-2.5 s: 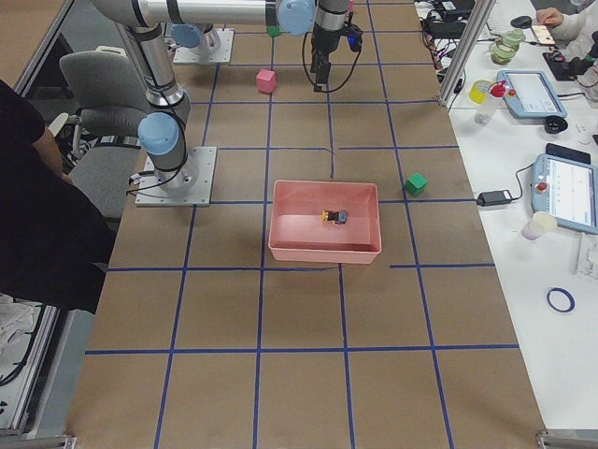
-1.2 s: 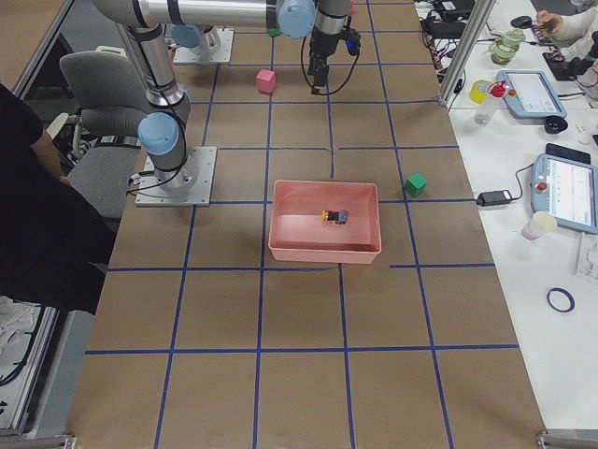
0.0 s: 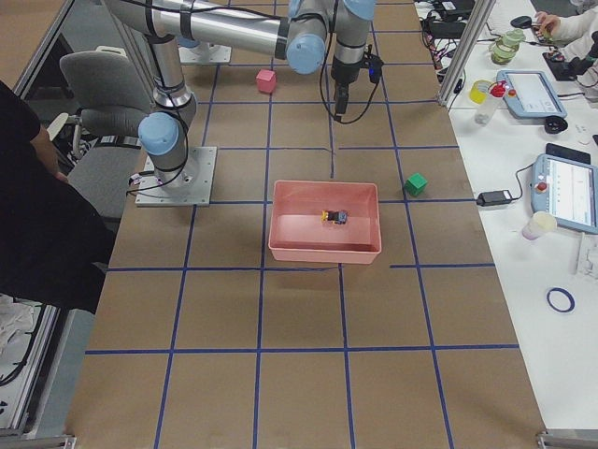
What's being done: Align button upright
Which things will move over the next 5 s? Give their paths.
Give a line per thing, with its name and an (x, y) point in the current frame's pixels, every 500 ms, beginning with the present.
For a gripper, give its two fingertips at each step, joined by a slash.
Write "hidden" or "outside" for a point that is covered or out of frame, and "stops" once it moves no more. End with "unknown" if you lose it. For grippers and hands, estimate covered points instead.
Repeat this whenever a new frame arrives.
robot's right gripper: (336, 96)/(337, 114) (344, 150)/(342, 170) (342, 190)/(340, 212) (336, 205)/(334, 227) (333, 213)/(331, 235) (326, 218)/(323, 238) (324, 228)/(324, 230) (335, 215)/(335, 215) (348, 193)/(348, 194) (330, 195)/(328, 210) (320, 210)/(318, 232)

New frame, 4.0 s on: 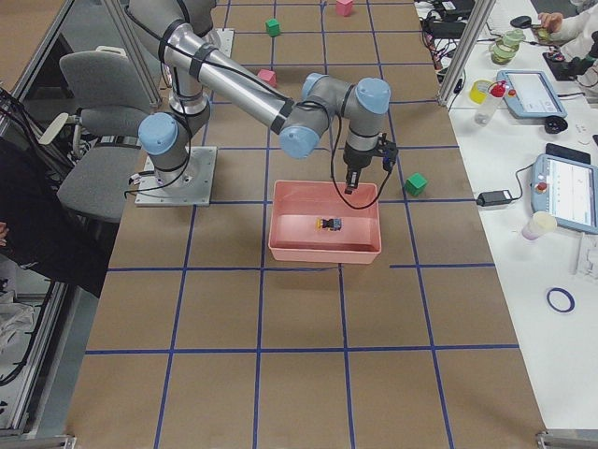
robot's right gripper: (349, 193)/(348, 194) (330, 195)/(329, 209) (321, 210)/(318, 231) (312, 213)/(309, 235) (313, 216)/(311, 235) (315, 225)/(315, 226) (325, 220)/(325, 220) (336, 211)/(336, 211) (338, 210)/(336, 224) (342, 215)/(340, 238) (342, 222)/(340, 243)

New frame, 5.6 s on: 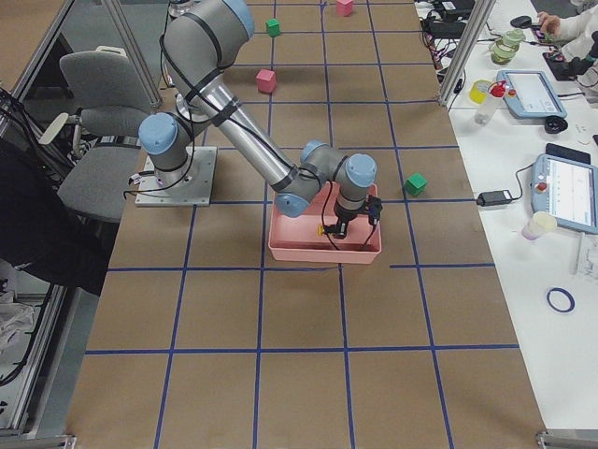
yellow-capped push button: (332, 229) (339, 200) (346, 171) (353, 142) (351, 119) (348, 98) (347, 97) stops
robot's right gripper: (339, 227)/(337, 237) (342, 218)/(340, 228) (351, 194)/(350, 204) (362, 145)/(361, 154) (357, 110)/(357, 119) (355, 99)/(355, 107) (354, 91)/(353, 98) (352, 91)/(351, 98) (354, 85)/(350, 99) (358, 75)/(356, 91) (357, 79)/(356, 97)

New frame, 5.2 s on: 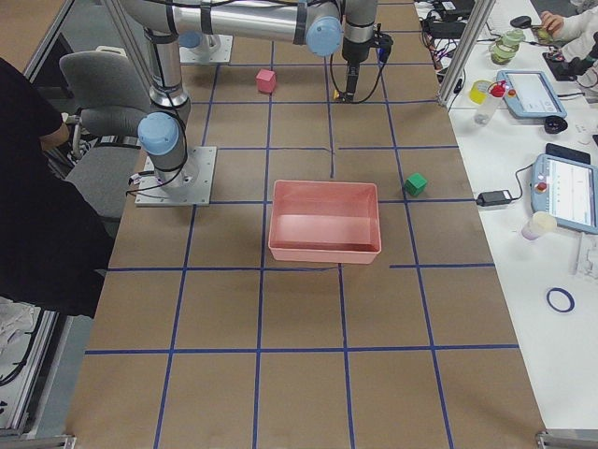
robot's left gripper: outside outside/(321, 10) (322, 30)/(327, 42) (326, 51)/(332, 63) (330, 65)/(336, 76) (328, 73)/(334, 84) (328, 74)/(334, 86) (331, 77)/(336, 89) (331, 82)/(334, 95) (336, 83)/(337, 96) (339, 84)/(339, 97)
robot's right gripper: (352, 81)/(351, 99) (339, 77)/(337, 94) (340, 71)/(338, 88) (338, 68)/(338, 85) (336, 71)/(340, 88) (333, 73)/(337, 89) (331, 76)/(336, 93) (330, 77)/(336, 94) (324, 78)/(329, 94) (319, 75)/(324, 92) (325, 65)/(329, 83)

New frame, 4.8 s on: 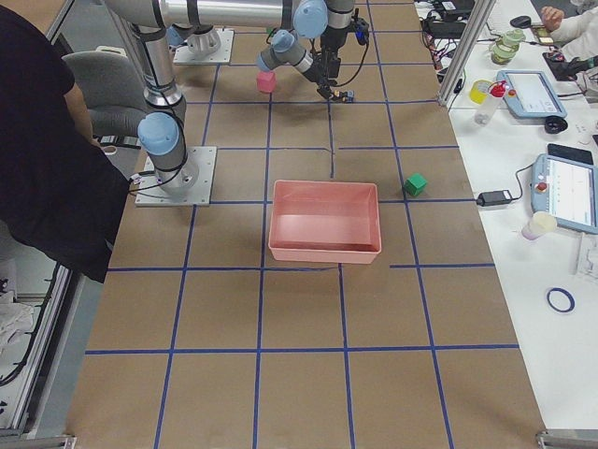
yellow-capped push button: (344, 95) (344, 95) (344, 94) (346, 90) (342, 79) (335, 83) (327, 89) stops
robot's left gripper: (338, 83)/(339, 97) (340, 84)/(340, 97) (341, 89)/(341, 99) (344, 86)/(344, 92) (345, 71)/(348, 76) (324, 78)/(329, 82) (323, 84)/(329, 87) (328, 90)/(335, 93) (324, 86)/(333, 90) (323, 82)/(338, 89) (323, 46)/(338, 55)

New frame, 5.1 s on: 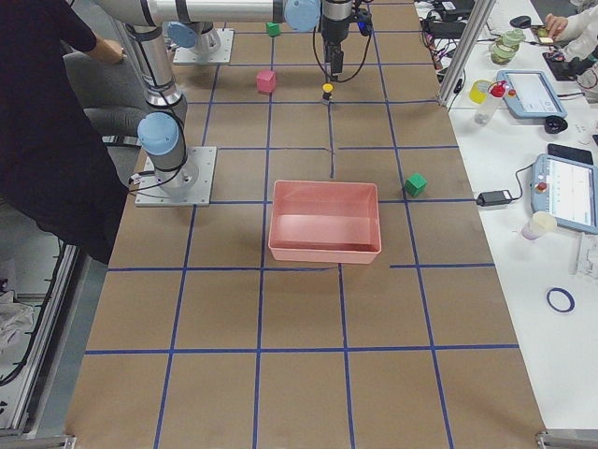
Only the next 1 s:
robot's left gripper: (323, 37)/(336, 47) outside/(326, 12) outside/(324, 6)

